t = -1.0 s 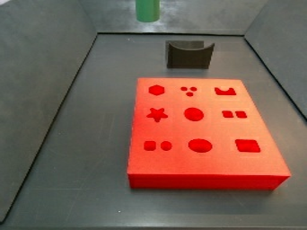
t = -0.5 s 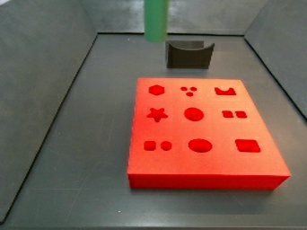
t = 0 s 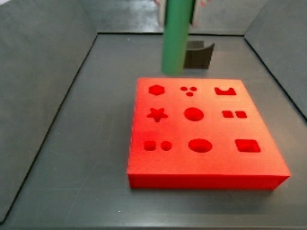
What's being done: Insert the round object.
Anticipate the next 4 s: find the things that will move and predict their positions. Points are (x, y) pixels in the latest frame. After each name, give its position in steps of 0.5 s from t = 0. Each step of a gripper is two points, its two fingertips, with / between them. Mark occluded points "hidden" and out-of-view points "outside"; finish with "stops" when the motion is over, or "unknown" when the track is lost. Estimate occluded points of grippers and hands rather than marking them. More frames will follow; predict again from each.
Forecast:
green cylinder: (177, 37) (200, 67) (218, 75) (222, 89) (225, 89) (212, 85) (200, 85) (198, 91) (196, 102)
gripper: (191, 25)/(163, 25) (211, 57)/(186, 58) (231, 64)/(207, 67) (234, 81)/(211, 83) (240, 82)/(216, 82) (218, 77)/(195, 76) (213, 79)/(189, 78) (212, 84)/(188, 83) (208, 100)/(186, 98)

